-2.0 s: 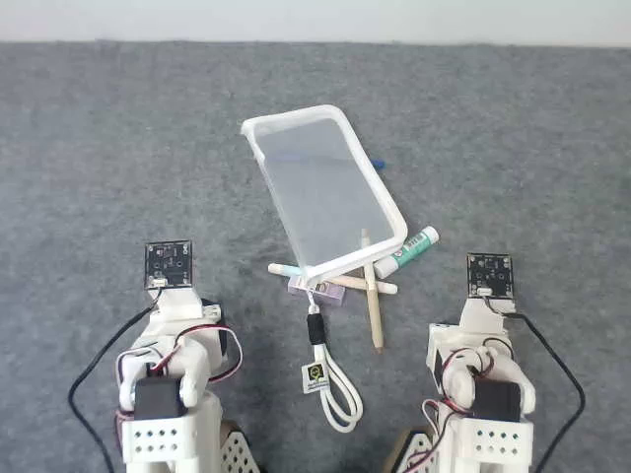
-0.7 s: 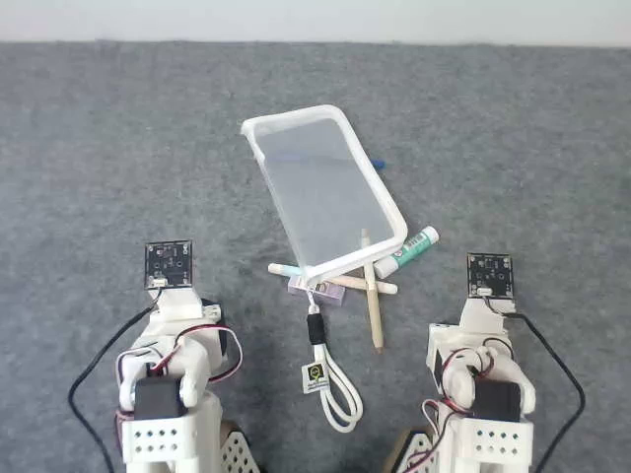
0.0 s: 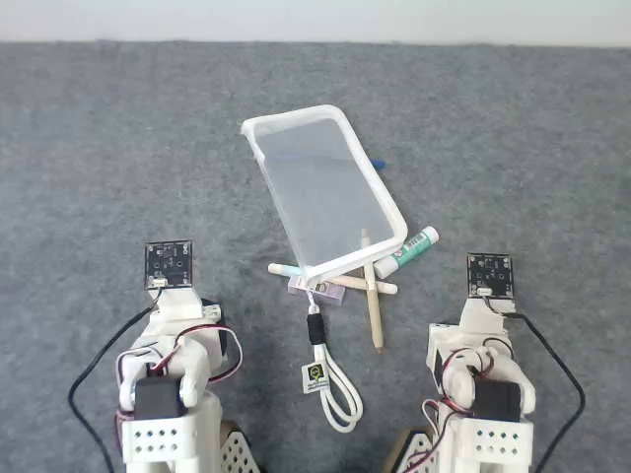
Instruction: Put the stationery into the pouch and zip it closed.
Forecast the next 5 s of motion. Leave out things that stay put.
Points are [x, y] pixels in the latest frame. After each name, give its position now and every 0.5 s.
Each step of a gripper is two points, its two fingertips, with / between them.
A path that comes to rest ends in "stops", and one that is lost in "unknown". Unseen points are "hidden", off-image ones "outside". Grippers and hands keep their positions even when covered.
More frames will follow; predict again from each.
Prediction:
left gripper: [191, 304]/[201, 303] [194, 303]/[204, 302] [198, 303]/[207, 302] [199, 302]/[209, 301] [192, 301]/[202, 300] [186, 300]/[196, 299] [180, 300]/[190, 298] [180, 300]/[190, 298] [180, 300]/[189, 298] [183, 288]/[193, 286] [188, 274]/[197, 272]
right gripper: [449, 323]/[458, 323] [451, 310]/[461, 310] [453, 296]/[463, 296] [445, 286]/[456, 285] [395, 289]/[410, 283] [346, 292]/[364, 281] [306, 296]/[328, 282] [304, 310]/[329, 296] [302, 323]/[330, 309] [308, 313]/[332, 301] [315, 295]/[333, 287]

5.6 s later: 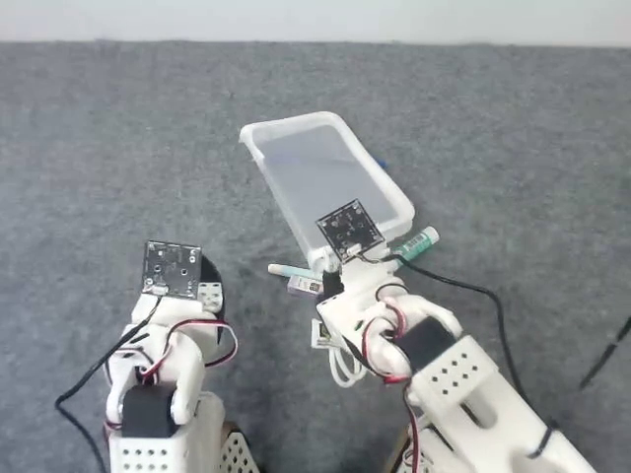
white mesh zipper pouch: [326, 186] [326, 190] [325, 193] [324, 196] [303, 190] [288, 199] [273, 197] [269, 198] [278, 204] [279, 217] [279, 224]
blue and black marker: [326, 160] [326, 160] [326, 160] [326, 160] [327, 162] [328, 171] stops
left gripper: [193, 256]/[202, 255] [214, 253]/[240, 259] [234, 250]/[278, 262] [254, 247]/[317, 266] [233, 241]/[249, 244] [209, 239]/[216, 241] [199, 243]/[207, 245] [186, 243]/[209, 246] [184, 242]/[232, 246] [190, 242]/[238, 243] [197, 245]/[231, 246]
right gripper: [324, 275]/[335, 271] [322, 283]/[333, 278] [319, 290]/[331, 284] [317, 298]/[328, 291] [315, 297]/[327, 289] [331, 289]/[343, 282] [353, 275]/[365, 269] [358, 273]/[370, 267] [350, 283]/[362, 276] [336, 306]/[350, 295] [328, 320]/[343, 306]

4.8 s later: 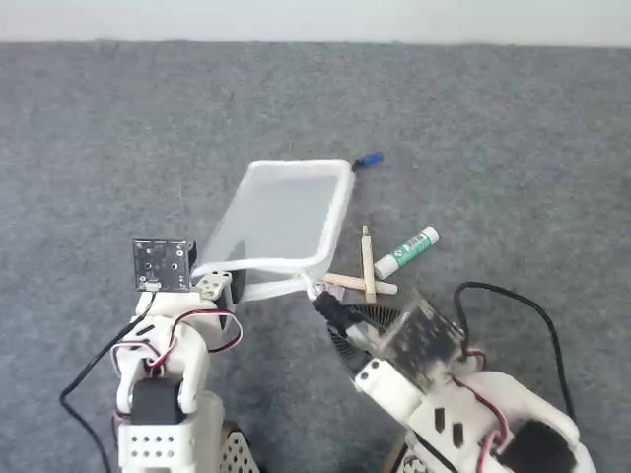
white mesh zipper pouch: [280, 226] [278, 223] [275, 232] [268, 231] [260, 231] [257, 231] [257, 231] [257, 231] [256, 234] [240, 236] [225, 239]
left gripper: [194, 241]/[243, 241] [202, 250]/[214, 252] [202, 261]/[211, 263] [196, 262]/[205, 263] [190, 262]/[199, 263] [187, 262]/[196, 263] [187, 262]/[196, 263] [187, 262]/[196, 263] [186, 264]/[195, 265] [171, 249]/[180, 251] [157, 237]/[167, 239]
right gripper: [328, 319]/[343, 306] [328, 320]/[343, 306] [362, 294]/[403, 263] [380, 276]/[421, 253] [399, 258]/[439, 243] [404, 241]/[442, 242] [407, 235]/[439, 250] [413, 235]/[435, 251] [417, 233]/[434, 247] stops

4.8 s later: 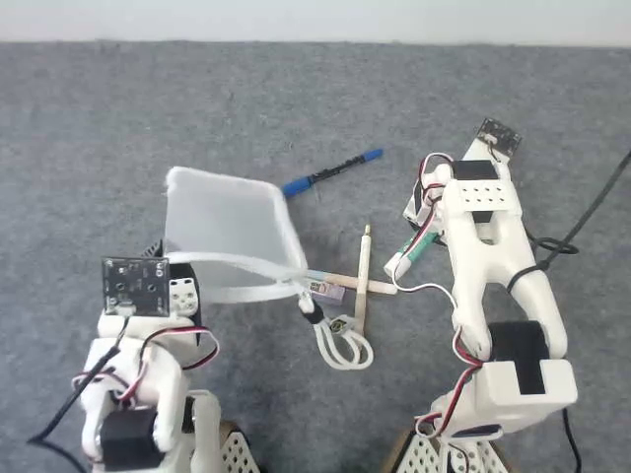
white mesh zipper pouch: [231, 237] [225, 239] [225, 237] [225, 234] [229, 230] [234, 225] [240, 219] [238, 204] [232, 197] stops
green and white glue stick: [413, 247] [413, 247] [415, 252] [417, 257] [415, 254] [413, 249] [380, 221] [318, 183] [267, 165] [244, 164] [240, 170]
left gripper: [162, 240]/[172, 242] [155, 232]/[165, 236] [156, 227]/[166, 230] [158, 222]/[167, 224] [163, 221]/[172, 223] [168, 222]/[177, 224] [172, 214]/[181, 216] [175, 199]/[184, 201] stops
right gripper: [418, 230]/[435, 243] [418, 230]/[435, 243] [418, 234]/[436, 247] [418, 238]/[437, 251] [416, 232]/[436, 244] [414, 223]/[435, 233] [379, 189]/[406, 194] [308, 156]/[344, 148] [249, 143]/[287, 125] [224, 144]/[258, 125] [220, 153]/[251, 134]

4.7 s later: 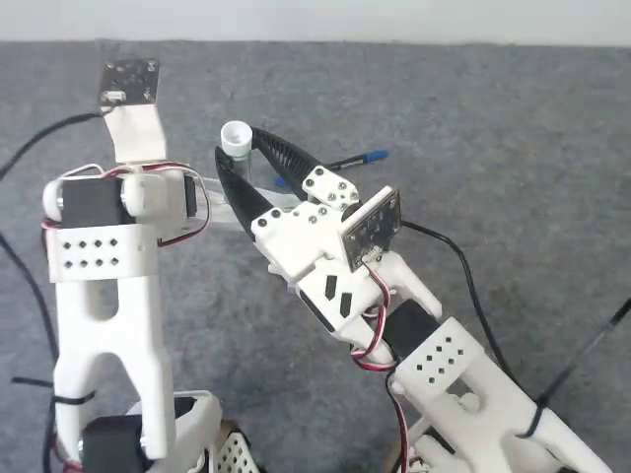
white mesh zipper pouch: [233, 201] [233, 200] [233, 198] [233, 201] [233, 206] [232, 209] [221, 208] stops
green and white glue stick: [240, 166] [241, 173] [242, 181] [241, 194] [235, 204] [226, 206] [214, 207] [211, 209] stops
left gripper: [172, 197]/[180, 199] [172, 197]/[180, 199] [172, 197]/[180, 199] [172, 198]/[180, 200] [172, 199]/[181, 201] [171, 199]/[180, 201] [153, 200]/[162, 201] [149, 200]/[158, 201] stops
right gripper: [219, 148]/[251, 129] [220, 156]/[251, 138] [222, 165]/[251, 147] [220, 181]/[246, 162] [224, 198]/[250, 175] [245, 207]/[275, 181] [273, 211]/[305, 186] [318, 196]/[350, 184] [339, 197]/[371, 189] [351, 202]/[383, 196] [357, 220]/[386, 214]

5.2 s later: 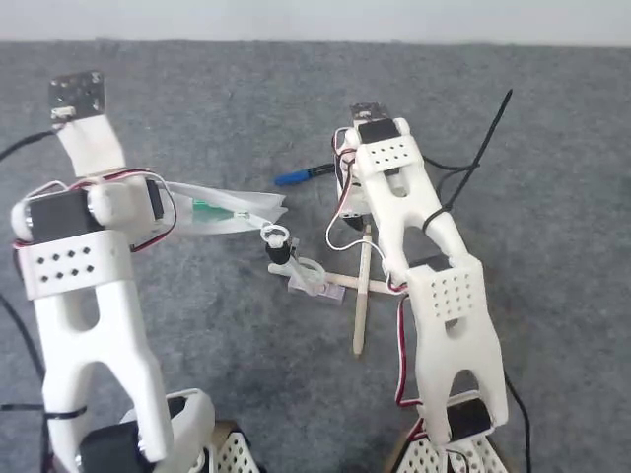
beige pen: [363, 290] [363, 290] [363, 290] [363, 290] [361, 290] [360, 290] [361, 290] [365, 291] [361, 292] [365, 283] [367, 262]
right gripper: [359, 231]/[386, 224] [359, 231]/[386, 225] [356, 236]/[383, 230] [353, 242]/[381, 236] [352, 251]/[376, 245] [351, 259]/[371, 254] [351, 261]/[367, 257] [350, 259]/[370, 255] [350, 260]/[366, 256] [355, 247]/[370, 245] [359, 219]/[374, 217]

